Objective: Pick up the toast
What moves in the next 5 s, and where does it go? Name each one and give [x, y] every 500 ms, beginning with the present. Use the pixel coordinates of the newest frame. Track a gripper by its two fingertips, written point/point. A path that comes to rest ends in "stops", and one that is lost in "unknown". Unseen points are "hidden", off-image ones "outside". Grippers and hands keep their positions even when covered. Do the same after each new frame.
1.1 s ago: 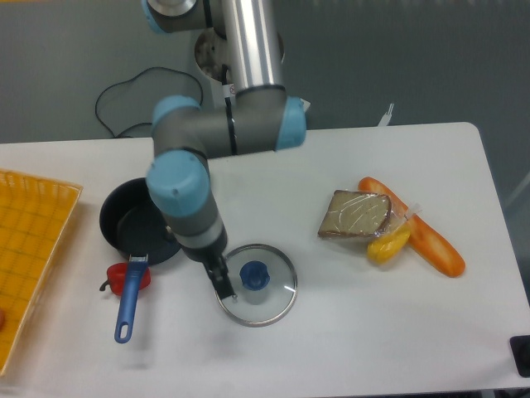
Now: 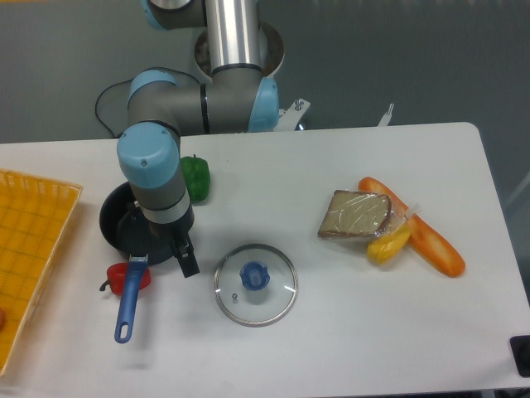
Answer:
gripper: [192, 267]/[178, 228] [203, 276]/[188, 238] [255, 276]/[243, 235] [298, 262]/[286, 221] [343, 228]/[323, 190] [387, 214]/[358, 181] [385, 238]/[352, 207] [390, 246]/[358, 214] [396, 250]/[364, 218] [395, 247]/[363, 215] [390, 245]/[359, 213]

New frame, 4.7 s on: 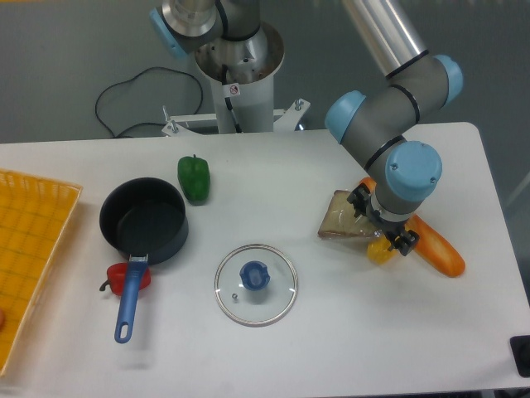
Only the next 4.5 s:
plastic-wrapped toast slice: [356, 215] [355, 214] [355, 214] [352, 212] [348, 209] [345, 205] [345, 199] [325, 190] [283, 188] [255, 188]
gripper: [394, 246]/[362, 215] [391, 242]/[360, 211] [390, 240]/[360, 208] [388, 236]/[358, 205] [387, 237]/[357, 206] [377, 218]/[377, 218] [374, 210]/[374, 210] [353, 187]/[353, 187] [314, 191]/[314, 191] [260, 189]/[260, 189]

